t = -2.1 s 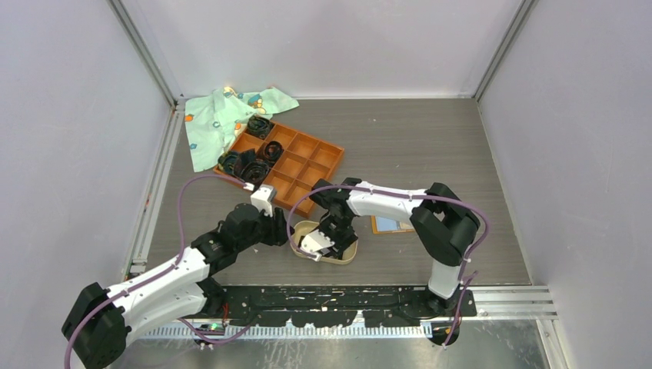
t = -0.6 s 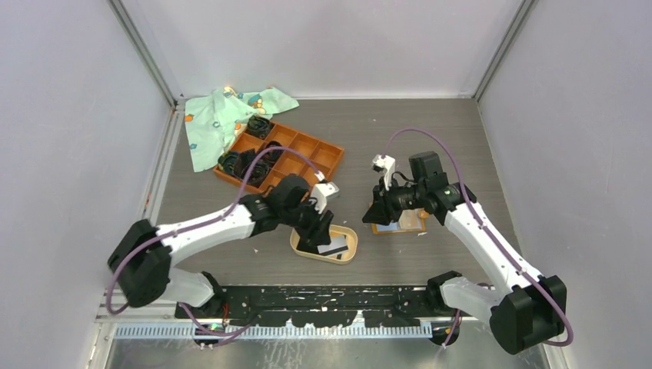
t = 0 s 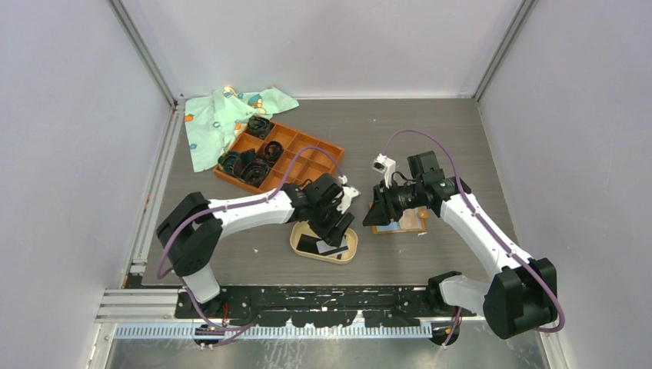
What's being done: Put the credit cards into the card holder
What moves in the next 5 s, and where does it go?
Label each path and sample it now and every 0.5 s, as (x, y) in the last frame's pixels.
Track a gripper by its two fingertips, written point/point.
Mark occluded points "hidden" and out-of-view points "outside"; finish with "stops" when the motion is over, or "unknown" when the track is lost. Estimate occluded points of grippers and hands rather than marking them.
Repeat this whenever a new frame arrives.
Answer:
robot's left gripper: (328, 234)/(340, 245) (328, 237)/(339, 248) (330, 245)/(338, 251) (336, 246)/(342, 250) (321, 219)/(332, 224) (321, 233)/(333, 236) (322, 239)/(334, 242) (323, 240)/(334, 244) (327, 241)/(336, 244) (331, 241)/(338, 243) (324, 238)/(334, 242)
robot's right gripper: (364, 222)/(367, 219) (365, 221)/(369, 217) (363, 223)/(366, 220) (362, 225)/(365, 222) (353, 244)/(354, 235) (353, 252)/(355, 234) (362, 266)/(359, 237) (359, 262)/(356, 236) stops

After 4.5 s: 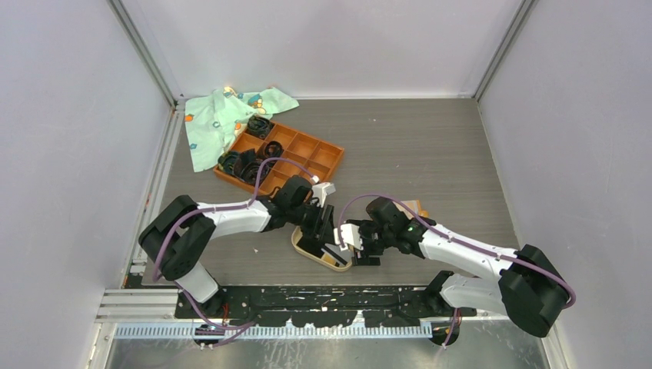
beige oval tray: (323, 248) (323, 248) (323, 248) (323, 248) (324, 246) (325, 245) (325, 245) (325, 245) (332, 235) (331, 218) (332, 206)
silver card with black stripe: (336, 252) (336, 252) (336, 253) (335, 253) (335, 251) (335, 251) (335, 251) (335, 251) (335, 241) (321, 224) (326, 211)
robot's left gripper: (331, 241)/(339, 243) (324, 238)/(334, 242) (327, 243)/(337, 246) (332, 245)/(340, 247) (326, 235)/(336, 238) (291, 203)/(311, 215) (287, 225)/(301, 230) (296, 229)/(302, 230) (302, 236)/(303, 236) (301, 226)/(302, 226) (308, 207)/(309, 206)
robot's right gripper: (356, 260)/(353, 237) (356, 260)/(353, 237) (356, 259)/(352, 236) (356, 260)/(352, 237) (357, 257)/(354, 232) (352, 248)/(348, 216) (334, 226)/(336, 198) (335, 227)/(342, 200) (337, 229)/(346, 204) (336, 215)/(346, 199) (337, 196)/(350, 187)

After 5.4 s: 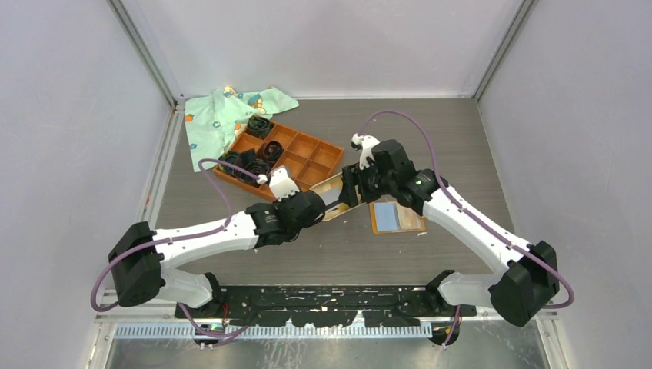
beige oval tray: (332, 197) (341, 199) (348, 198) (350, 198) (352, 200) stops
robot's right gripper: (340, 198)/(357, 190) (341, 195)/(361, 189) (333, 193)/(349, 191) (334, 193)/(347, 191) (339, 190)/(354, 186) (337, 194)/(351, 189) (337, 193)/(348, 191) (336, 195)/(342, 193) (335, 197)/(340, 197) (331, 200)/(334, 200) (340, 201)/(340, 201)

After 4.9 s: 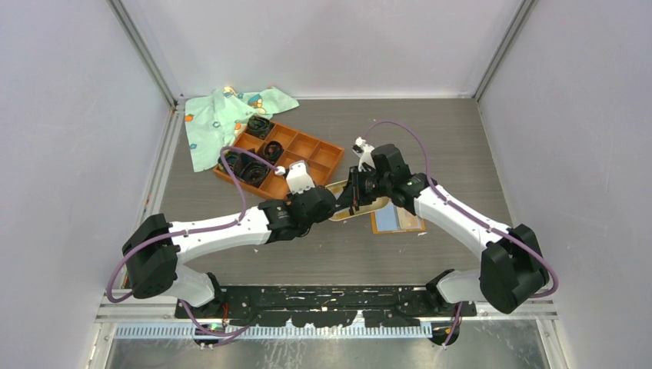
beige oval tray: (356, 201) (348, 212) (344, 224) (319, 239) (309, 242) (304, 241) (300, 241) stops
silver card with black stripe: (341, 201) (348, 195) (360, 198) (361, 201) (362, 207) (365, 213) (367, 220) (366, 216) (367, 215) (367, 215) (362, 205)
robot's left gripper: (322, 204)/(323, 203) (315, 214)/(316, 214) (311, 225)/(312, 225) (287, 241)/(287, 241) (265, 242)/(270, 241) (270, 226)/(289, 227) (334, 203)/(345, 215) (364, 208)/(369, 218) (365, 210)/(368, 217) (362, 214)/(365, 222) (360, 217)/(360, 218)
robot's right gripper: (338, 202)/(338, 202) (350, 193)/(350, 193) (364, 196)/(364, 196) (365, 200)/(365, 200) (366, 201)/(366, 201) (374, 206)/(374, 206) (378, 215)/(378, 215) (370, 214)/(370, 214) (371, 212)/(371, 212) (368, 213)/(368, 213) (368, 216)/(365, 210)

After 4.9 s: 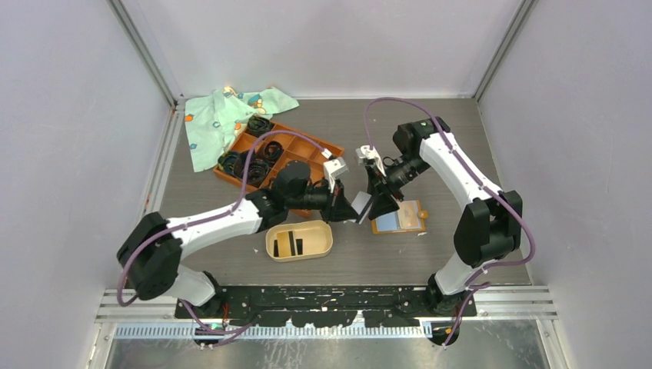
silver card with black stripe: (363, 206) (358, 196) (356, 190) (351, 183) (352, 182) (359, 187) (358, 186) stops
robot's left gripper: (358, 214)/(358, 215) (347, 204)/(348, 205) (346, 196)/(346, 197) (344, 190)/(344, 191) (361, 195)/(361, 196) (363, 196)/(364, 197) (351, 174)/(359, 190) (340, 171)/(348, 188) (343, 174)/(348, 184) (356, 177)/(356, 177) (348, 175)/(349, 175)
robot's right gripper: (369, 217)/(365, 208) (374, 209)/(367, 185) (375, 212)/(366, 182) (372, 209)/(364, 181) (370, 206)/(364, 187) (368, 196)/(368, 196) (367, 195)/(367, 195) (366, 192)/(366, 192) (365, 192)/(365, 192) (365, 192)/(365, 191) (389, 184)/(399, 175)

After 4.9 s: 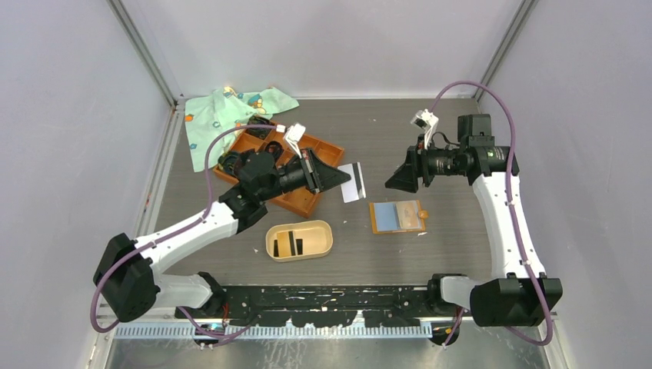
silver card with black stripe: (352, 181) (366, 193) (379, 204) (386, 211) (392, 210) (394, 210) (392, 211) stops
robot's left gripper: (349, 175)/(350, 175) (368, 190)/(368, 190) (379, 198)/(380, 198) (383, 208)/(384, 208) (391, 204)/(391, 204) (393, 204)/(393, 204) (391, 205)/(391, 205) (389, 205)/(390, 205) (389, 209)/(390, 209) stops
robot's right gripper: (386, 183)/(394, 173) (402, 190)/(415, 184) (408, 196)/(422, 194) (414, 213)/(427, 210) stops

